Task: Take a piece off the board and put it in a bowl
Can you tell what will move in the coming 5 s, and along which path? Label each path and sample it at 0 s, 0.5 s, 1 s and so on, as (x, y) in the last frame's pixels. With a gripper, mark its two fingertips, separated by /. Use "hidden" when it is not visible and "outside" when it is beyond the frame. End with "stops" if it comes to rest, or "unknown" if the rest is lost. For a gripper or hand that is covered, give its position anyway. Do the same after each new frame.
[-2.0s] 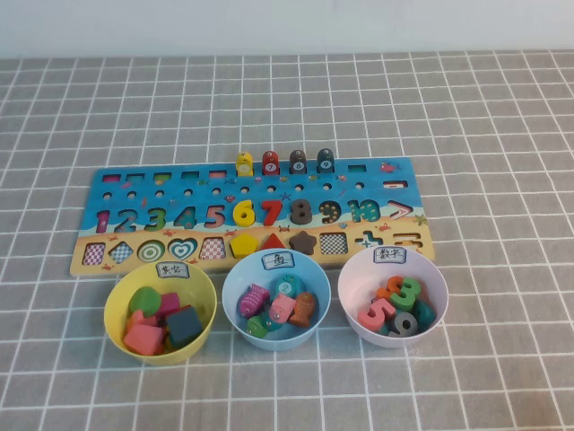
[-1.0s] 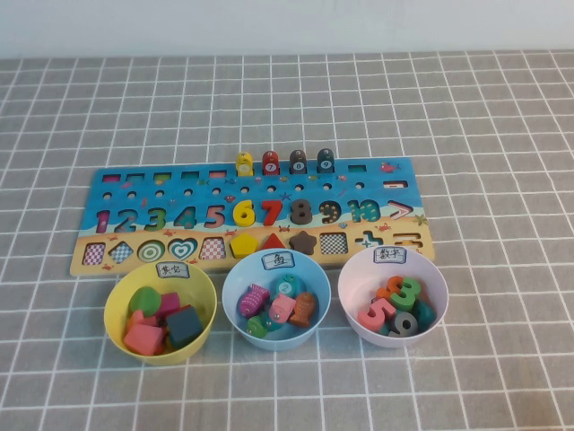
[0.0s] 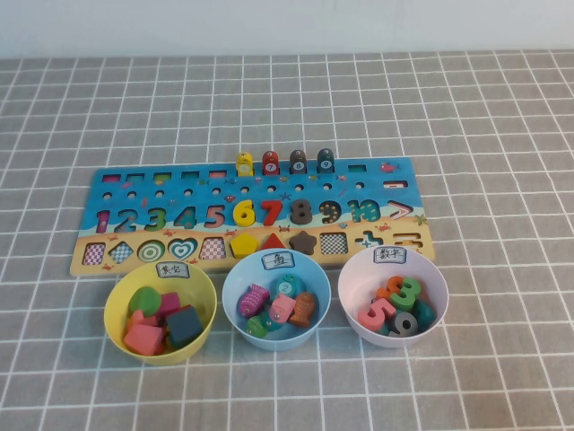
robot's right gripper: outside outside (511, 296)/(511, 296) (365, 232)/(365, 232) (319, 174)/(338, 171) (317, 165)/(343, 163) (315, 145)/(341, 144) (316, 138)/(342, 137) (317, 149)/(342, 147) stops

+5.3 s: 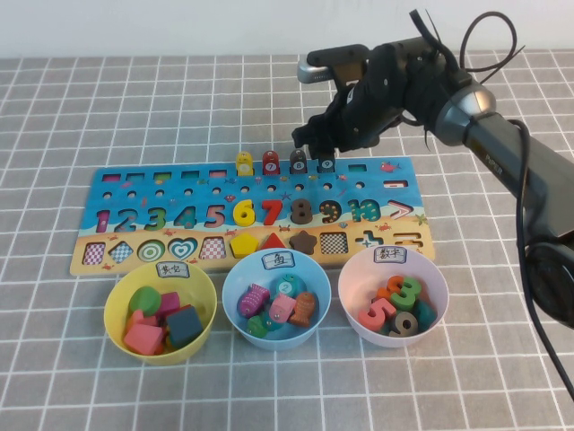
dark blue fish piece: (326, 161) (326, 161) (326, 161) (330, 156) (339, 146) (360, 155) (398, 243) (344, 307) (296, 320) (287, 311) (282, 305)
robot's right gripper: (314, 152)/(338, 147) (314, 159)/(338, 154) (318, 161)/(333, 158) (317, 157)/(332, 154) (340, 145)/(356, 141) (353, 146)/(371, 140) (397, 242)/(417, 236) (334, 311)/(354, 303) (283, 317)/(303, 310) (275, 308)/(295, 302) (271, 302)/(290, 296)

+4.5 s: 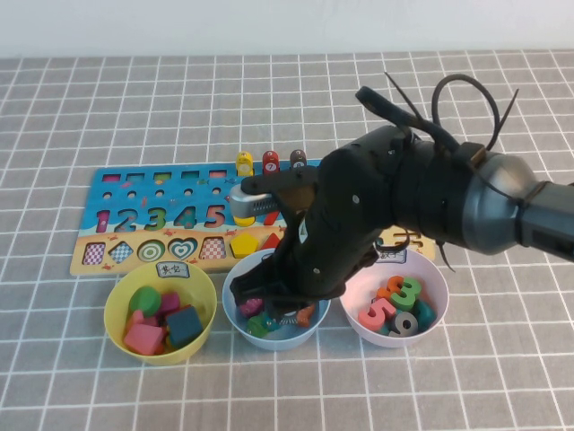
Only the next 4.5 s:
dark blue fish piece: (287, 311) (282, 305) (289, 309) (297, 312) stops
robot's right gripper: (275, 308)/(295, 302) (271, 302)/(290, 296) (267, 305)/(292, 297) (267, 280)/(297, 270) (372, 271)/(372, 271) (462, 375)/(462, 375) (486, 354)/(486, 354) outside outside outside

